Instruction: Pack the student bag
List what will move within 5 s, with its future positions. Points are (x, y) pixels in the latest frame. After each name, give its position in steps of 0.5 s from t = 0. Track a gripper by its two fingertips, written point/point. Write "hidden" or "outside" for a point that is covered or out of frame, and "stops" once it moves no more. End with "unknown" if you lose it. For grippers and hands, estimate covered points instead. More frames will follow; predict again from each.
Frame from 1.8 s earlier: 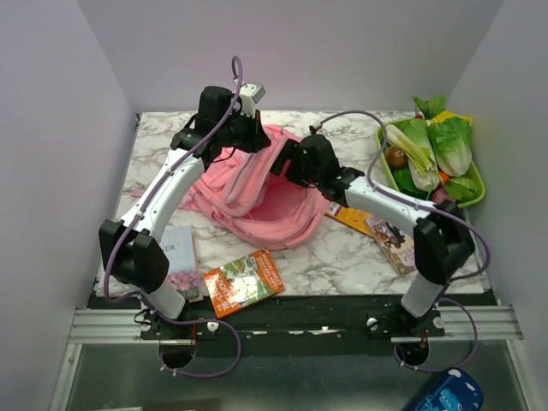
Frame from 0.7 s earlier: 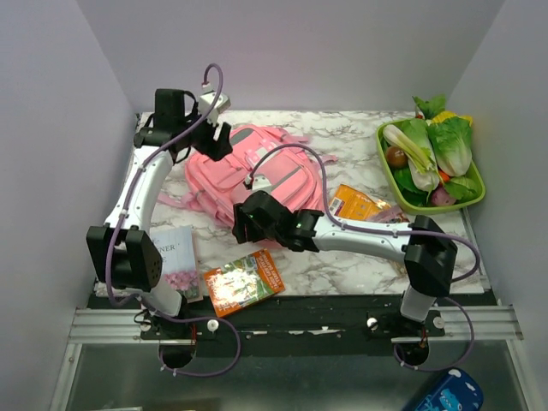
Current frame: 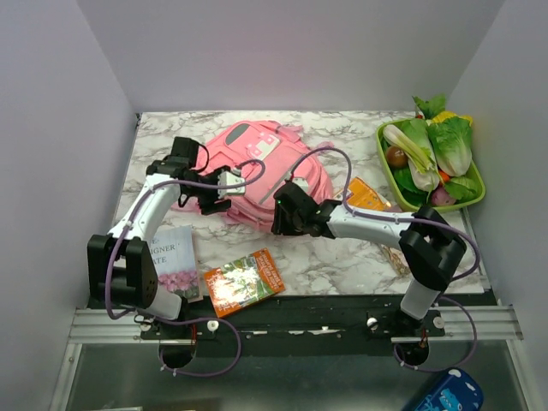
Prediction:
robot's left gripper: (228, 190)/(228, 210) (244, 180)/(244, 202) (248, 185)/(246, 204) (253, 195)/(253, 195) (259, 194)/(259, 194) (261, 196)/(261, 196) (260, 201)/(260, 201) (246, 201)/(246, 201) (220, 174)/(226, 195) (261, 190)/(263, 216) (281, 193)/(283, 210)
robot's right gripper: (273, 229)/(284, 229) (282, 223)/(295, 225) (277, 223)/(289, 225) (274, 224)/(287, 225) (272, 213)/(285, 214) (278, 211)/(279, 211) (289, 214)/(289, 214) (299, 212)/(299, 212) (298, 212)/(298, 212) (294, 215)/(294, 215) (293, 217)/(293, 217)

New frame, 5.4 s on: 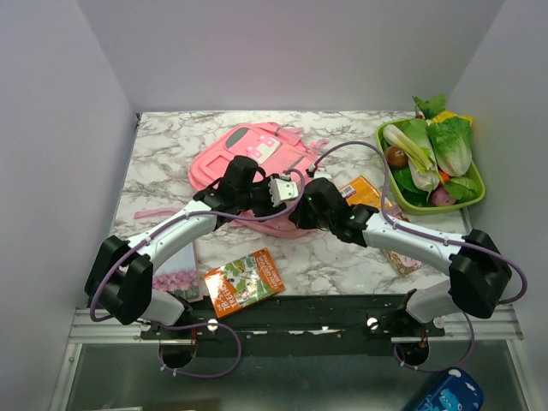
robot's left gripper: (280, 196)/(283, 211) (280, 197)/(283, 210) (279, 192)/(284, 207) (278, 200)/(279, 204) (273, 209)/(273, 209) (262, 214)/(262, 214) (249, 200)/(249, 200) (259, 187)/(259, 203) (287, 185)/(289, 207) (290, 185)/(293, 198) (286, 199)/(286, 199)
robot's right gripper: (291, 217)/(291, 217) (291, 218)/(291, 218) (290, 219)/(290, 219) (289, 220)/(289, 220) (301, 211)/(301, 211) (308, 197)/(308, 197) (311, 196)/(311, 196) (300, 217)/(300, 217) (299, 216)/(299, 216) (300, 215)/(300, 215) (310, 210)/(310, 210)

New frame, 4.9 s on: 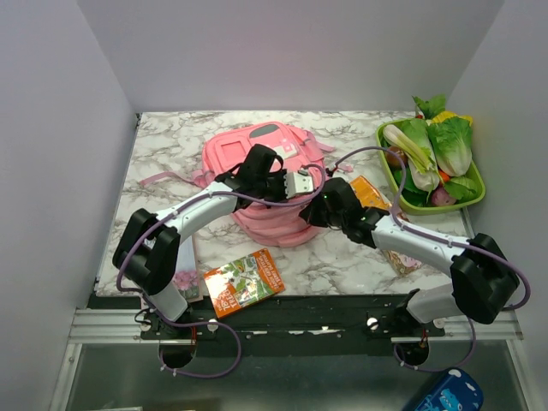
pink backpack: (265, 182) (259, 187) (247, 184) (246, 186) (250, 186) (250, 186) (253, 185) (256, 188) (253, 192) stops
robot's left gripper: (290, 196)/(290, 196) (268, 201)/(268, 201) (259, 202)/(259, 202) (265, 194)/(262, 206) (281, 192)/(285, 207) (288, 180)/(293, 194) (298, 184)/(298, 184) (291, 204)/(291, 204) (269, 214)/(269, 214) (269, 216)/(269, 216) (265, 198)/(265, 198)
robot's right gripper: (303, 213)/(303, 213) (308, 206)/(308, 206) (301, 190)/(301, 190) (303, 193)/(303, 193) (305, 193)/(305, 193) (305, 192)/(305, 192) (308, 191)/(308, 191) (302, 212)/(302, 212) (294, 209)/(294, 209) (302, 194)/(304, 194) (317, 196)/(326, 195)

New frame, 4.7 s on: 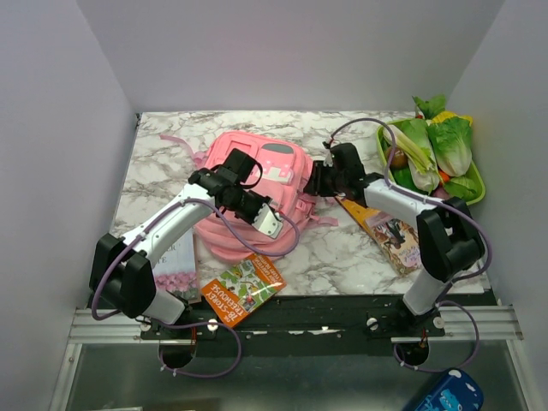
pink backpack: (253, 194) (253, 189) (253, 187) (251, 185) (251, 185) (252, 186) (256, 188) (265, 185) (274, 177) stops
robot's left gripper: (268, 215)/(268, 215) (265, 196)/(265, 196) (266, 186)/(266, 186) (265, 180)/(265, 180) (263, 179)/(263, 179) (263, 182)/(263, 182) (272, 185)/(272, 185) (292, 175)/(292, 175) (310, 170)/(310, 170) (308, 174)/(308, 174) (307, 160)/(307, 160)
robot's right gripper: (305, 190)/(314, 190) (315, 199)/(324, 196) (306, 203)/(314, 197) (301, 205)/(310, 198) (300, 208)/(304, 204) (308, 206)/(308, 206) (295, 225)/(295, 225) (296, 230)/(296, 230) (295, 231)/(295, 231) (297, 233)/(297, 233) (314, 216)/(314, 216)

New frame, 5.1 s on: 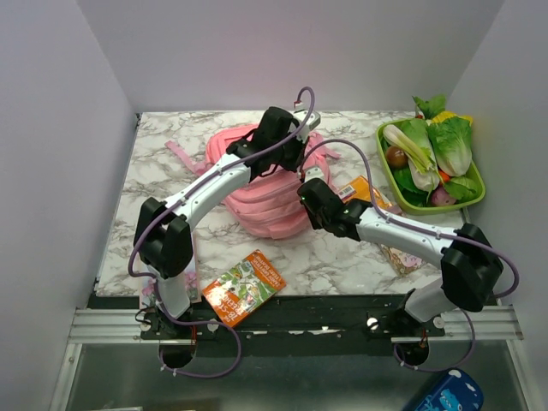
robot's left gripper: (304, 161)/(304, 161) (274, 160)/(290, 175) (245, 177)/(249, 199) (248, 184)/(248, 194) (251, 185)/(251, 185) (251, 185)/(251, 185) (251, 189)/(251, 189) (256, 189)/(256, 189) stops
robot's right gripper: (316, 214)/(316, 214) (318, 220)/(318, 220) (317, 219)/(317, 219) (315, 218)/(315, 218) (318, 211)/(318, 211) (314, 213)/(314, 213) (312, 220)/(313, 220) (305, 212)/(316, 205) (311, 217)/(329, 209) (310, 217)/(320, 215) (310, 218)/(315, 217)

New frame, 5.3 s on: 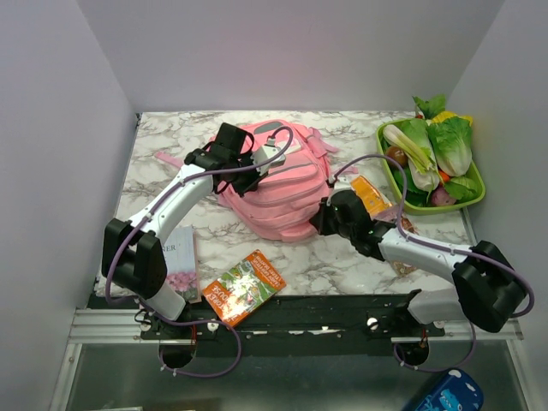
pink backpack: (272, 179) (279, 177) (279, 172) (275, 167) (273, 173) (268, 177) (260, 178) (259, 177) (259, 176) (259, 176) (255, 173)
robot's left gripper: (257, 188)/(257, 188) (267, 189)/(267, 189) (274, 173)/(274, 173) (262, 162)/(262, 162) (269, 171)/(269, 171) (265, 174)/(265, 174) (257, 175)/(257, 175) (243, 160)/(243, 160) (241, 178)/(241, 178) (240, 178)/(240, 178) (236, 176)/(236, 176)
robot's right gripper: (312, 220)/(312, 220) (286, 234)/(286, 234) (264, 221)/(264, 221) (246, 212)/(254, 209) (272, 213)/(283, 208) (296, 205)/(298, 205) (297, 220)/(297, 220) (294, 222)/(302, 222) (271, 246)/(280, 235) (242, 268)/(241, 246) (244, 281)/(240, 261)

